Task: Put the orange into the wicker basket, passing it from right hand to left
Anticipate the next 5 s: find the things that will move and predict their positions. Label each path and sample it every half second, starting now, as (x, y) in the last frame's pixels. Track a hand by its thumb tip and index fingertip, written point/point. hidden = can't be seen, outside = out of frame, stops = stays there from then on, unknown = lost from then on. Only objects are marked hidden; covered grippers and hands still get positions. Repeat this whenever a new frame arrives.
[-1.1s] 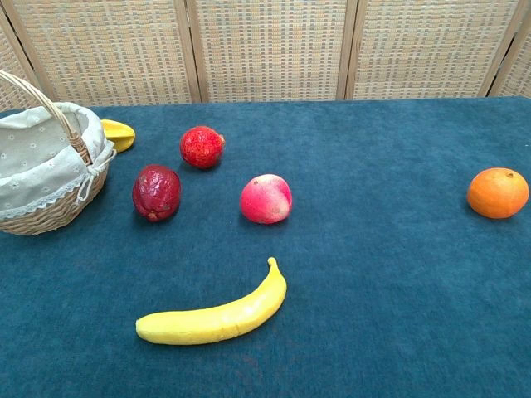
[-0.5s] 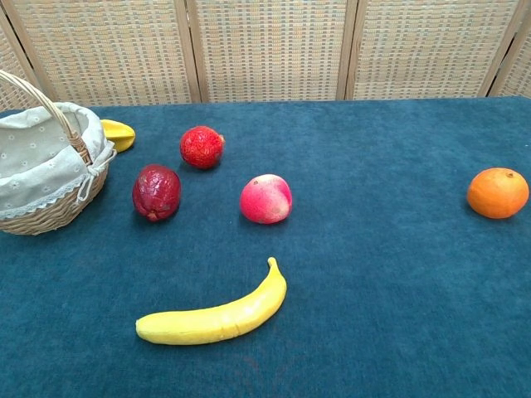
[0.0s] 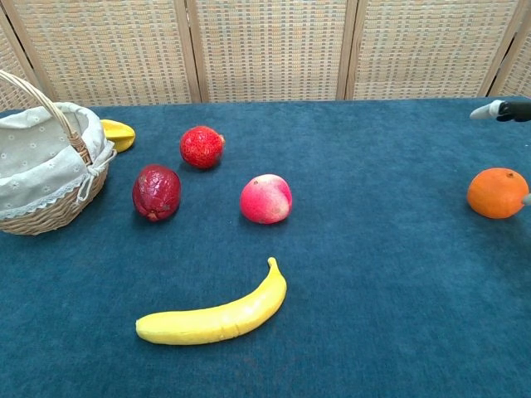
orange: (498, 193) (498, 192) (481, 180) (382, 158) (260, 196) (227, 236) (225, 249) (226, 255) stops
left robot hand: outside outside outside outside outside outside outside outside outside (22, 151)/(101, 66) (119, 231)/(222, 167)
right robot hand: (524, 201)/(471, 116) (490, 215)/(450, 157) (463, 187)/(453, 172) (372, 175)/(355, 157) (249, 221)/(232, 206) (215, 263)/(198, 249) (219, 275)/(170, 244) (307, 210)/(233, 143) (411, 114)/(344, 22) outside outside

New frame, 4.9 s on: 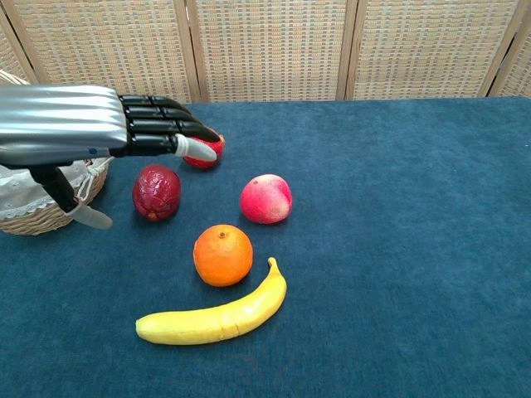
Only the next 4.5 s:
orange: (222, 255) (222, 255) (212, 253) (176, 202) (53, 107) hidden hidden (19, 174) (20, 183) (28, 178)
left robot hand: (109, 224)/(214, 157) (156, 262)/(256, 206) (182, 279)/(253, 241) (162, 236)/(213, 199) (51, 152)/(98, 98) outside outside outside outside outside

